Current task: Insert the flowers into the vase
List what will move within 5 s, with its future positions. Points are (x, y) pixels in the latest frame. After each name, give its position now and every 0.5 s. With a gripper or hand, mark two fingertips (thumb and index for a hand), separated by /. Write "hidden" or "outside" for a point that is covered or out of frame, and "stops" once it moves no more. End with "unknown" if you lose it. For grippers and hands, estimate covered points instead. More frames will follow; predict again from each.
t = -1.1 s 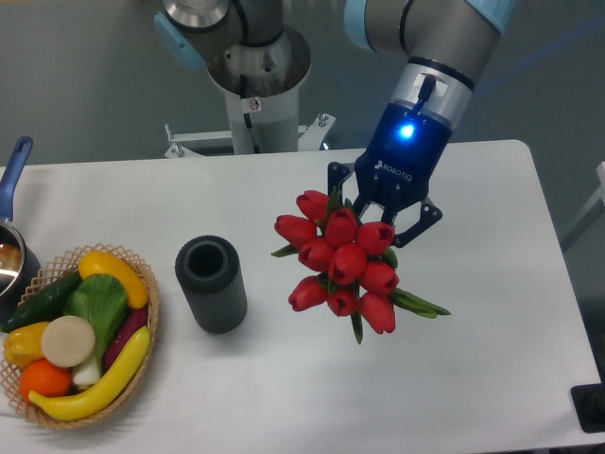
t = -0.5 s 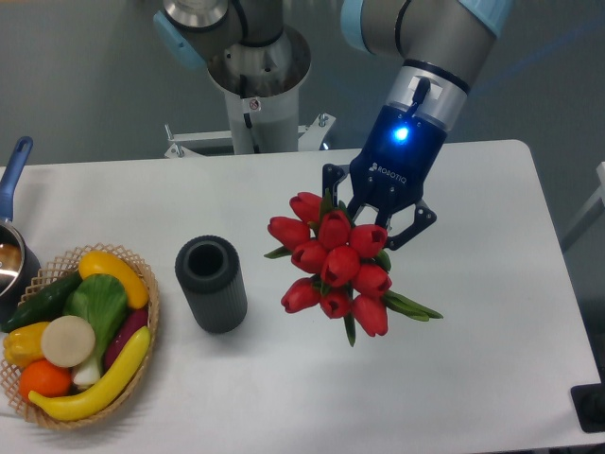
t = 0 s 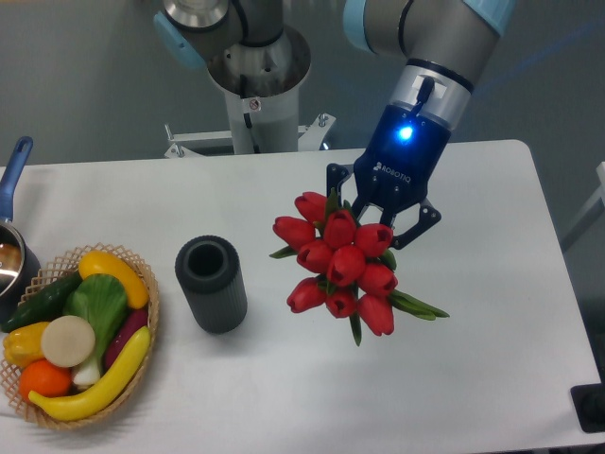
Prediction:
red tulip bouquet: (345, 263) (331, 273) (274, 242) (237, 185) (205, 152) (188, 171) (170, 191) (167, 208) (182, 223) (198, 237) (198, 249)
gripper: (360, 272)/(336, 259) (357, 280)/(333, 267) (289, 275)/(268, 257) (242, 227)/(225, 207) (201, 185)/(185, 165) (169, 204)/(155, 183) (160, 232)/(148, 211) (165, 238)/(153, 218) (178, 250)/(166, 230) (197, 262)/(184, 243) (201, 272)/(188, 253)

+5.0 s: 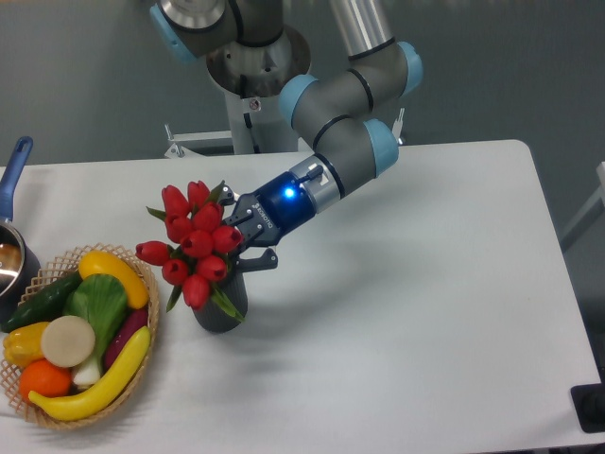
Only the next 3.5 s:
human hand: outside outside outside outside (232, 446)/(285, 393) (207, 380)/(278, 338) (200, 348)/(260, 316) (192, 339)/(252, 308)
gripper: (201, 272)/(188, 253) (203, 277)/(186, 252) (220, 284)/(187, 236) (232, 285)/(198, 241) (247, 267)/(212, 228) (387, 238)/(339, 215) (487, 154)/(432, 131) (499, 118)/(455, 90)

